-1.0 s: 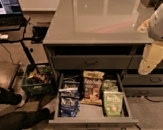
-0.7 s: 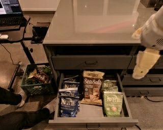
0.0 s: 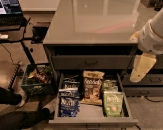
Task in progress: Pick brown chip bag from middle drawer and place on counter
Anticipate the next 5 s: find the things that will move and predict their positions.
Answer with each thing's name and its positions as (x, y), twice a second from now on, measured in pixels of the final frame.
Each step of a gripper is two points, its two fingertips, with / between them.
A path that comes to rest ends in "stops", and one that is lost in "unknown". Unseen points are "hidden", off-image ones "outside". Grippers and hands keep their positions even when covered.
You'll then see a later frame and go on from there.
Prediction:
robot gripper: (131, 39)/(133, 80) (123, 55)/(124, 94) (114, 68)/(114, 102) (111, 70)/(110, 101) (108, 73)/(106, 103) (105, 76)/(100, 104) (101, 75)/(94, 100) (100, 76)/(93, 101) (98, 77)/(91, 101) (95, 78)/(90, 100) (93, 78)/(89, 100)

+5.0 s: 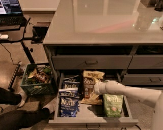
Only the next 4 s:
brown chip bag: (92, 88) (93, 88) (93, 88) (92, 87) (92, 87) (91, 87) (91, 87) (90, 87) (93, 84)
robot gripper: (93, 78)/(89, 100) (93, 79)/(90, 100) (93, 81)/(90, 98) (92, 83)/(90, 96) (91, 85)/(90, 95) (91, 85)/(90, 94) (91, 86)/(90, 94) (92, 87)/(91, 93) (95, 85)/(94, 90)

